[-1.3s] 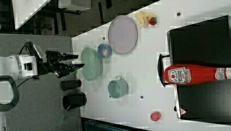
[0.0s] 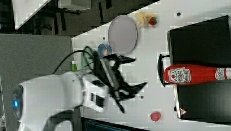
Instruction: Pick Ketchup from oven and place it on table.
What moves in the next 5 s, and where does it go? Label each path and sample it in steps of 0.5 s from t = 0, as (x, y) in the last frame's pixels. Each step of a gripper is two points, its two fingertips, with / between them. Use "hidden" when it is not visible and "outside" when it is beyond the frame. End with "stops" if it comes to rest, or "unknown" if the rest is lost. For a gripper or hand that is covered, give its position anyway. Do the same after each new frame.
red ketchup bottle: (195, 74) (195, 74) (172, 67) (140, 57) (116, 53) (110, 61) (114, 67) (127, 71) (139, 75) (143, 76) (143, 76)
black robot gripper: (136, 59)/(148, 83) (179, 65)/(182, 87) (168, 60)/(171, 79) (136, 50)/(143, 67) (113, 47)/(122, 60) (107, 57)/(117, 67) (109, 62)/(118, 72) (116, 64)/(124, 75) (122, 66)/(130, 79) (107, 66)/(114, 81) (81, 66)/(89, 83)

